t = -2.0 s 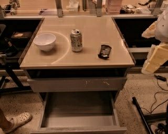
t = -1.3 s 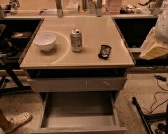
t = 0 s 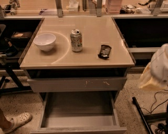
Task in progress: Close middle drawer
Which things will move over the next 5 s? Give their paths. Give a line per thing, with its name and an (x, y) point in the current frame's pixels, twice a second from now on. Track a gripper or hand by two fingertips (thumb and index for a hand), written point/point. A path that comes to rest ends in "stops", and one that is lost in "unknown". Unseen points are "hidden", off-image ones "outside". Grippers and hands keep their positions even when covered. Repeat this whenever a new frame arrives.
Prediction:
robot gripper: (139, 82)/(139, 87) (134, 103)/(134, 108) (130, 116)/(130, 120) (129, 121)/(129, 126) outside outside outside outside outside outside outside

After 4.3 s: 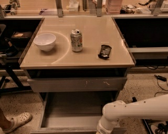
gray middle drawer: (79, 114) (79, 114) (79, 114) (79, 112) (79, 107) (79, 107) (79, 107) (79, 107) (79, 107) (79, 106) (79, 105)
robot gripper: outside outside outside outside outside outside (95, 132)/(96, 133) (93, 128)/(95, 131) (92, 125)/(94, 128) (92, 124)/(94, 127) (92, 121)/(92, 129)

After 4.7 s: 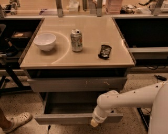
gray middle drawer: (79, 105) (79, 105) (79, 103) (79, 101) (79, 100) (79, 100) (79, 100) (79, 100) (79, 99) stops
robot gripper: (91, 123)/(93, 126) (93, 120)/(91, 130) (94, 117)/(89, 132) (94, 114)/(89, 133) (93, 118)/(91, 130) (91, 122)/(93, 125) (90, 118)/(92, 121) (90, 114)/(92, 117) (89, 110)/(91, 112) stops
human hand: outside outside outside outside outside outside (1, 90)/(1, 94) (2, 85)/(4, 89) (1, 85)/(2, 90) outside outside

